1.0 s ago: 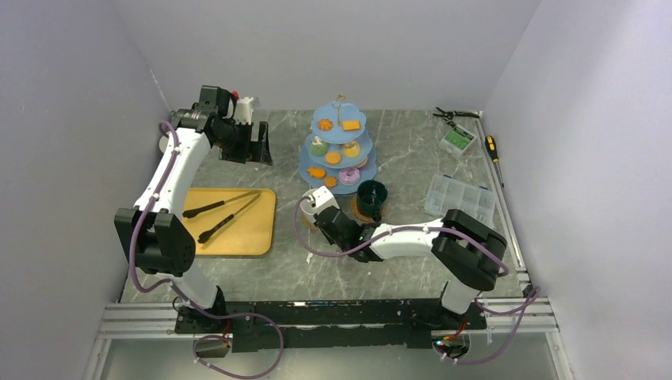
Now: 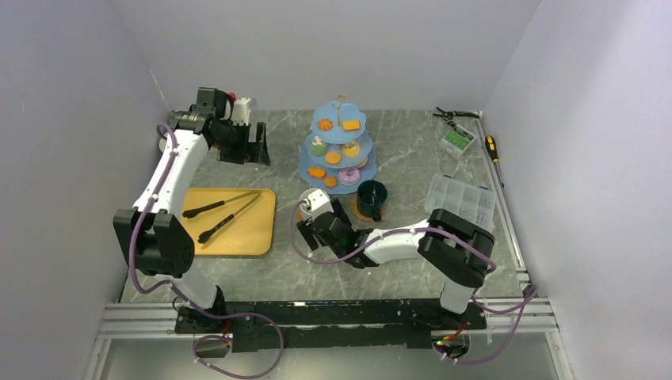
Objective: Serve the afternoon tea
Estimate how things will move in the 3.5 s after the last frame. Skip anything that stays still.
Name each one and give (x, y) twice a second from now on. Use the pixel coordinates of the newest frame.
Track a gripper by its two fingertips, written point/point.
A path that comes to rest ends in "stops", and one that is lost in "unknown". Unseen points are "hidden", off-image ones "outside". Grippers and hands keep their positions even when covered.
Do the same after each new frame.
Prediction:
robot's left gripper: (244, 162)/(269, 163) (223, 173)/(248, 174) (219, 178)/(243, 179) (219, 187)/(243, 188) stops
robot's right gripper: (308, 231)/(330, 216) (337, 188)/(366, 180) (420, 176)/(447, 187) (433, 187)/(461, 198) (438, 185)/(466, 197) stops

